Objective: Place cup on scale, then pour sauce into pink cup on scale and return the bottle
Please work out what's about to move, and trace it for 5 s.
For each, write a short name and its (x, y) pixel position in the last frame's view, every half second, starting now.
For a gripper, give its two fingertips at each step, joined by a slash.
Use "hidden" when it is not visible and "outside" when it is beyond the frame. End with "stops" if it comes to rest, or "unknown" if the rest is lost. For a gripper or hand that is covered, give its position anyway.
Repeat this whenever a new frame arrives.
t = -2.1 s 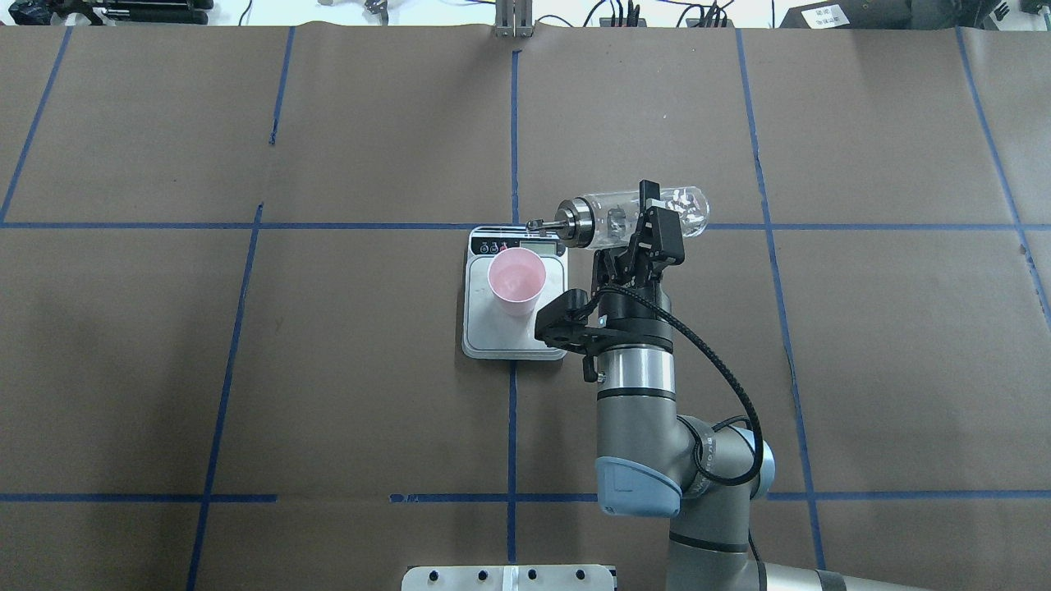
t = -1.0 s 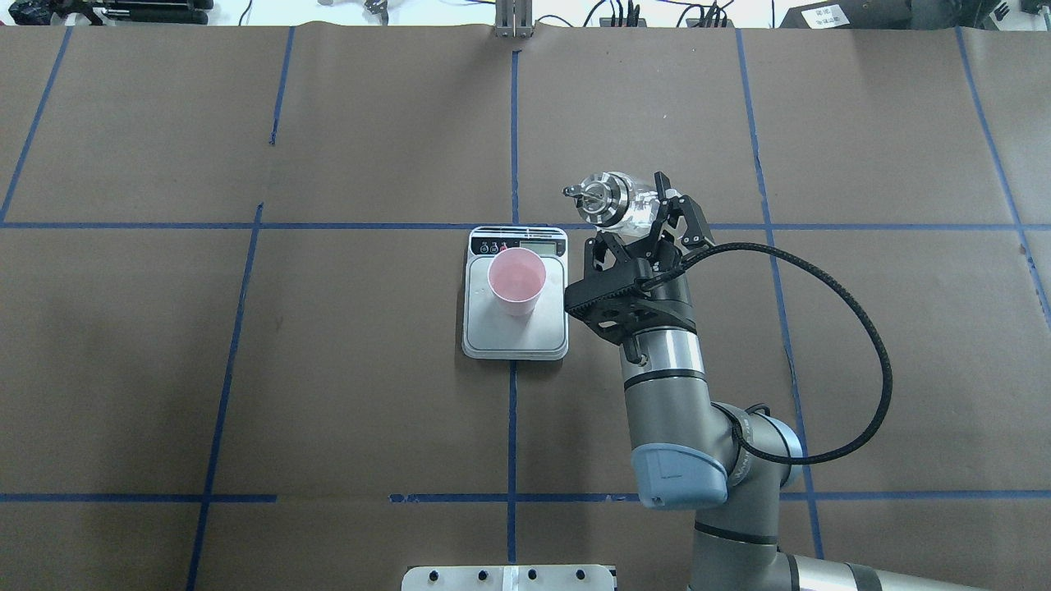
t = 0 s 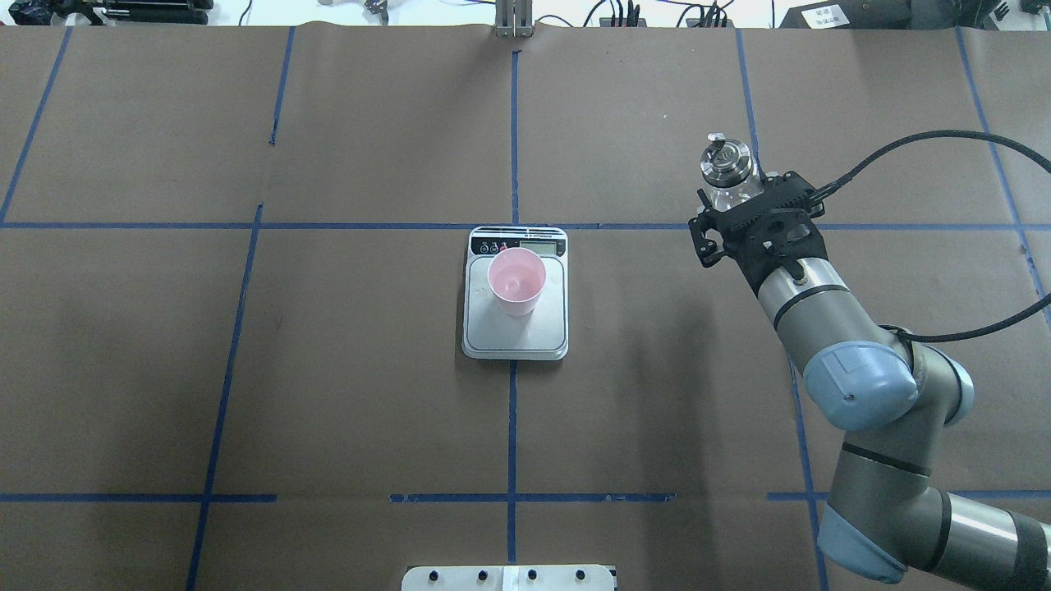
clear glass sauce bottle with metal spout: (731, 179) (753, 179) (780, 188) (814, 202) (827, 218) (816, 234) (805, 247) (800, 251) (797, 256) (799, 262) (801, 270)
robot's right gripper: (702, 191)/(748, 168) (710, 185)/(758, 172) (739, 185)/(787, 179) (778, 200)/(825, 198) (790, 212)/(836, 212) (784, 227)/(829, 226) (772, 240)/(816, 238) (767, 243)/(810, 241) (764, 249)/(807, 246) (760, 252)/(821, 248) (768, 251)/(831, 247)

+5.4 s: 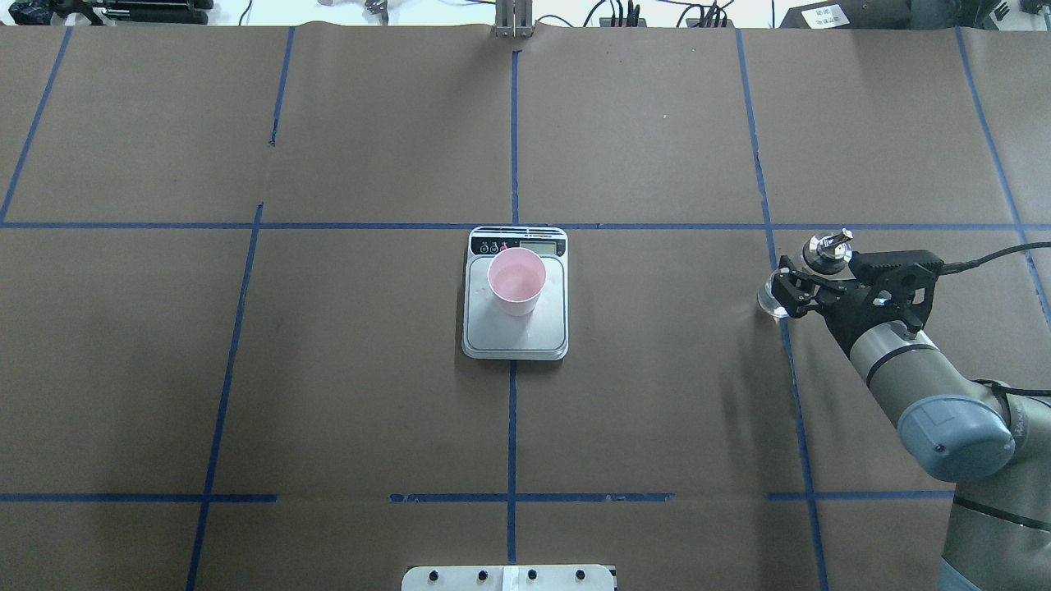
robot's right gripper: (783, 259)/(847, 254) (779, 274)/(843, 268) (809, 294)/(877, 286) (853, 292)/(927, 282) (937, 241)/(1015, 227) (1040, 213)/outside outside outside outside outside outside

